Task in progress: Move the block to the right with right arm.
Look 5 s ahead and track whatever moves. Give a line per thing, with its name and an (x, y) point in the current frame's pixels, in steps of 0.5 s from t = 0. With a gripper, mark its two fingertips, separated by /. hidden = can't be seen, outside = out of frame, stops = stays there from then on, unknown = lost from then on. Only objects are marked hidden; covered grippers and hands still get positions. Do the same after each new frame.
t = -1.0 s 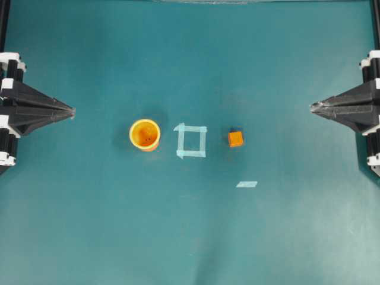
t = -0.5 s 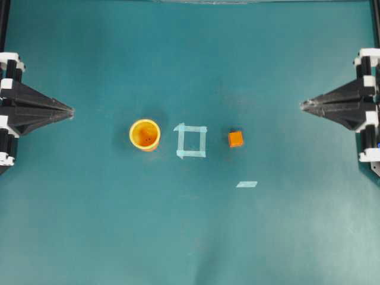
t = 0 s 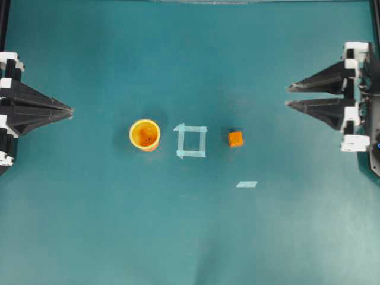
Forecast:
orange block: (236, 139) (236, 139) (236, 139) (236, 139) hidden hidden hidden (267, 134) (300, 133) (350, 131) (371, 131)
robot's right gripper: (293, 113)/(294, 79) (253, 123)/(258, 83) (229, 136)/(233, 98) (237, 151)/(235, 114) (236, 153)/(234, 118) (235, 150)/(233, 123) (235, 149)/(233, 121) (251, 150)/(250, 120) (295, 150)/(294, 119) (349, 147)/(349, 116) (371, 146)/(372, 114)

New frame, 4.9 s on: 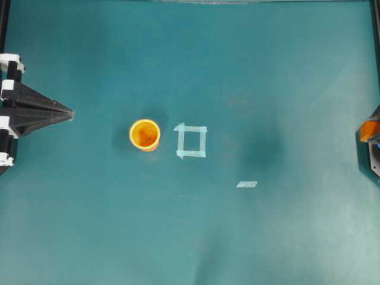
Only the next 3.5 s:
orange block: (370, 131) (377, 132) stops
robot's right gripper: (368, 146)/(369, 115) outside stops

